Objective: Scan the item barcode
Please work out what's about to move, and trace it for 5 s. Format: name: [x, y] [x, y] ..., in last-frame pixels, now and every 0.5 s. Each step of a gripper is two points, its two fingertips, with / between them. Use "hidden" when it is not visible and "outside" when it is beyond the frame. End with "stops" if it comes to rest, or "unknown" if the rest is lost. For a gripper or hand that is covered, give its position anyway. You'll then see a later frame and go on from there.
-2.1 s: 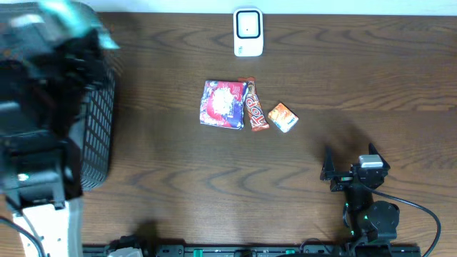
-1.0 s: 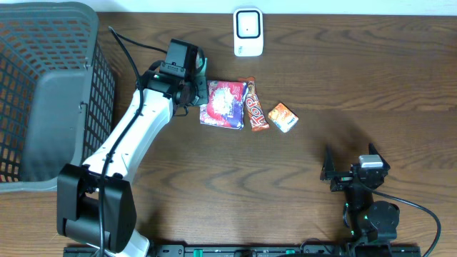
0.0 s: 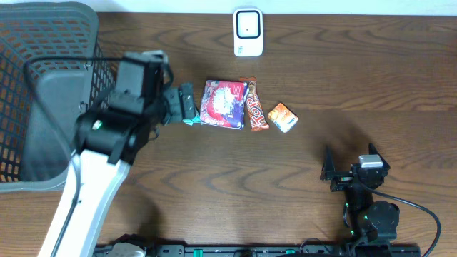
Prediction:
small orange packet: [283, 117] [283, 117] [283, 117] [283, 117] [283, 117] [283, 117] [283, 117] [283, 117] [282, 119] [284, 98] [288, 71]
left gripper: [191, 101]/[179, 104] [183, 123]/[173, 124] stops
right gripper: [328, 148]/[371, 143] [328, 146]/[372, 140] [321, 152]/[365, 135] [312, 148]/[355, 121] [306, 120]/[343, 100] [291, 112]/[306, 103] [283, 109]/[290, 103] [281, 109]/[287, 102] [282, 117]/[287, 109] [284, 102]/[289, 92] [287, 81]/[291, 69]

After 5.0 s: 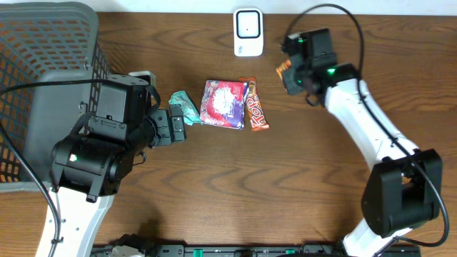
small orange packet: [288, 71] hidden hidden hidden hidden hidden hidden hidden [406, 63] stops
right gripper: [287, 81]/[291, 69] [262, 49]/[265, 37] [243, 46]/[246, 35] [241, 44]/[245, 34] [243, 41]/[247, 32] [245, 39]/[250, 30] [278, 37]/[282, 28] [373, 50]/[380, 42] [346, 51]/[357, 47] [279, 65]/[289, 60] [231, 97]/[240, 92]

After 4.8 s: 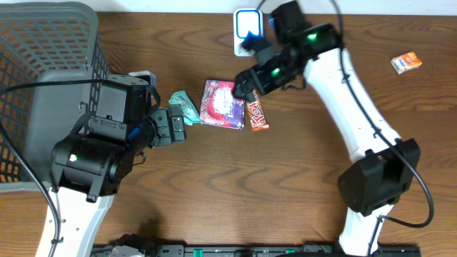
red candy bar: [254, 104] [254, 104] [254, 104] [254, 104] [254, 104] [254, 104] [255, 104] [256, 102] [260, 101] [262, 80] [257, 56]
pink and purple square pack: [224, 104] [224, 104] [224, 104] [224, 104] [221, 105] [213, 106] stops
right gripper: [234, 94]/[243, 88] [228, 101]/[237, 96] [239, 100]/[247, 94] [260, 97]/[269, 92] [243, 101]/[254, 98] [231, 102]/[244, 100] [248, 93]/[260, 91] [248, 99]/[260, 96] [251, 98]/[262, 94] [253, 78]/[265, 74] [249, 57]/[261, 54]

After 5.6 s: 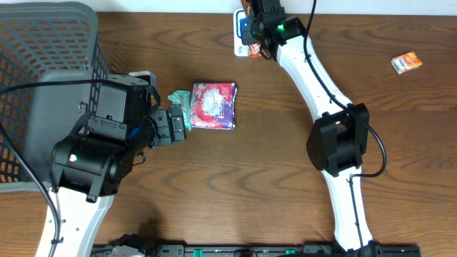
red candy bar: [251, 27] [257, 28] [262, 28] [272, 29] [283, 29] [272, 30] [254, 31] [256, 33] [270, 28] [335, 38] hidden
right gripper: [244, 32]/[256, 30] [249, 32]/[261, 30] [254, 33]/[266, 31] [265, 33]/[276, 31] [277, 33]/[288, 31] [266, 36]/[277, 34] [250, 39]/[260, 37] [252, 38]/[262, 37] [264, 30]/[274, 29] [324, 37]/[336, 37] [334, 45]/[346, 44]

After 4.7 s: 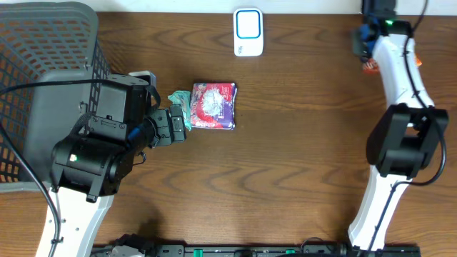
red candy bar: [372, 46] hidden hidden [389, 60] stops
pink and purple square pack: [213, 106] [213, 106] [213, 106] [213, 106] [213, 106] [216, 107] [247, 103] [293, 95] [263, 100] [251, 102] [247, 103]
right gripper: [358, 46]/[371, 46] [317, 45]/[328, 42] [276, 44]/[286, 39] [240, 76]/[248, 69] [222, 95]/[229, 86] [224, 108]/[230, 99] [246, 111]/[251, 103] [276, 106]/[281, 99] [253, 89]/[265, 84] [261, 84]/[273, 77] [263, 98]/[270, 91]

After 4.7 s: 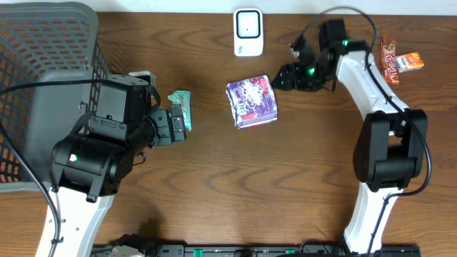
pink and purple square pack: [251, 102] [245, 104] [260, 99] [294, 84] [276, 92] [248, 108] [248, 108] [246, 107] [244, 89] [241, 72] [244, 40]
right gripper: [273, 85]/[282, 76] [256, 107]/[263, 101] [274, 96]/[278, 88] [281, 95]/[286, 86] [258, 111]/[265, 102] [240, 91]/[253, 86] [260, 90]/[268, 82] [255, 107]/[261, 100] [254, 92]/[259, 86] [253, 76]/[257, 72] [256, 46]/[260, 43]

